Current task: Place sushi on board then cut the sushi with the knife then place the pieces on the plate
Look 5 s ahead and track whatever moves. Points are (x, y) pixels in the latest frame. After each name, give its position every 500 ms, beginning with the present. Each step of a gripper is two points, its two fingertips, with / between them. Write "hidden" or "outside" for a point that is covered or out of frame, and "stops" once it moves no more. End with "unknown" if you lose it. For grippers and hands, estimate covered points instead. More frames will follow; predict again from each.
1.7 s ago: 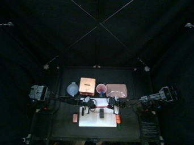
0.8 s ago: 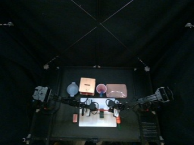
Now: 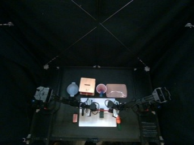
red toy knife: (105, 110) (105, 108) (105, 106) (104, 109) (104, 112) stops
dark green sushi piece: (102, 110) (102, 108) (102, 106) stops
left gripper: (98, 111)/(98, 110) (98, 108)/(98, 107) (98, 106)/(98, 105) (98, 109)/(98, 108) (97, 112)/(97, 111) stops

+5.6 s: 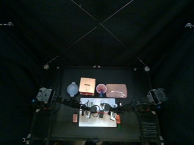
red toy knife: (104, 113) (104, 113) (104, 114) (103, 114) (103, 115) (103, 115) (103, 115) (103, 115) (103, 115) (103, 116) (103, 118)
left gripper: (97, 113)/(97, 111) (97, 113)/(97, 112) (96, 113)/(96, 112) (96, 114)/(96, 113) (96, 115)/(96, 114) (97, 115)/(97, 114) (97, 115)/(97, 114) (97, 115)/(97, 114) (97, 115)/(97, 114) (97, 116)/(97, 115) (96, 117)/(96, 115)
right gripper: (108, 114)/(108, 113) (108, 114)/(108, 113) (107, 115)/(107, 113) (107, 115)/(107, 114) (107, 117)/(107, 115) (107, 117)/(108, 115) (108, 117)/(108, 115) (107, 117)/(108, 115) (107, 117)/(108, 115) (107, 118)/(108, 116) (107, 119)/(108, 118)

